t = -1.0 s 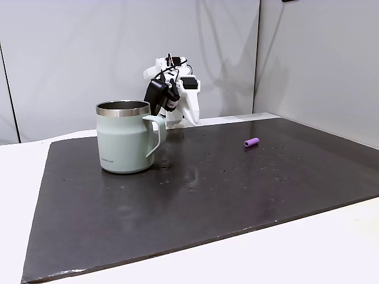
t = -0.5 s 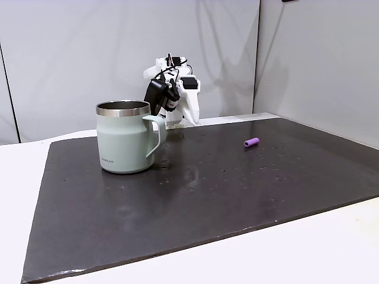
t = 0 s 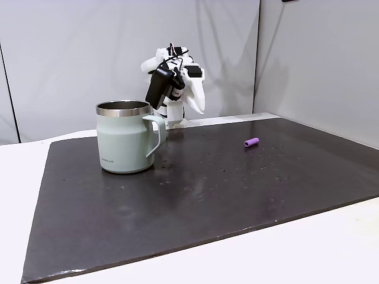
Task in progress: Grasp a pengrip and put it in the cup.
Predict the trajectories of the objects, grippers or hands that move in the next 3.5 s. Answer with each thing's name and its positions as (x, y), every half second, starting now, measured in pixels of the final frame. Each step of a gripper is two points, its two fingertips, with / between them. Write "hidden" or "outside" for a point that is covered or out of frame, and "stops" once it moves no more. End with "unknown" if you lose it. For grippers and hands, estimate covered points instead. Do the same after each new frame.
purple pen grip: (252, 142) (252, 142) (252, 142) (252, 142) (252, 142) (238, 132) (203, 107) (167, 81)
white robot gripper: (201, 113)/(203, 113) (216, 120)/(218, 120) (231, 127)/(233, 128) (241, 130)/(247, 132) (245, 137)/(256, 140) (233, 133)/(244, 136) (201, 107)/(207, 109) (168, 81)/(171, 83)

